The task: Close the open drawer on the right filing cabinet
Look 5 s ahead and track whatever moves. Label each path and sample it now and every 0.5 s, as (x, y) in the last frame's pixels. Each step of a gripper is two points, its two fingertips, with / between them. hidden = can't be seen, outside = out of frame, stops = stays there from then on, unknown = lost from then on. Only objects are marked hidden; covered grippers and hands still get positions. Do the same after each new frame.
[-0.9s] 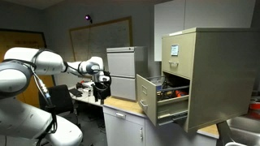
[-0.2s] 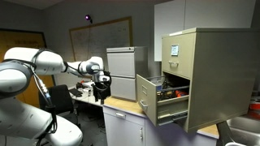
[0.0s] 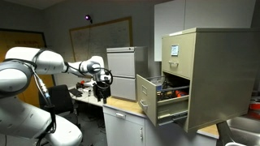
beige filing cabinet drawer: (162, 99) (162, 99) (162, 99) (166, 98) (170, 97) (172, 97) (172, 97) (174, 96) stops
gripper: (105, 103)/(99, 101) (121, 91)/(116, 92) (134, 86)/(132, 86) (147, 86)/(146, 86) (158, 83)/(158, 83) (161, 83)/(160, 83) (165, 86)/(165, 86) (169, 85)/(169, 85) (172, 85)/(172, 85) stops

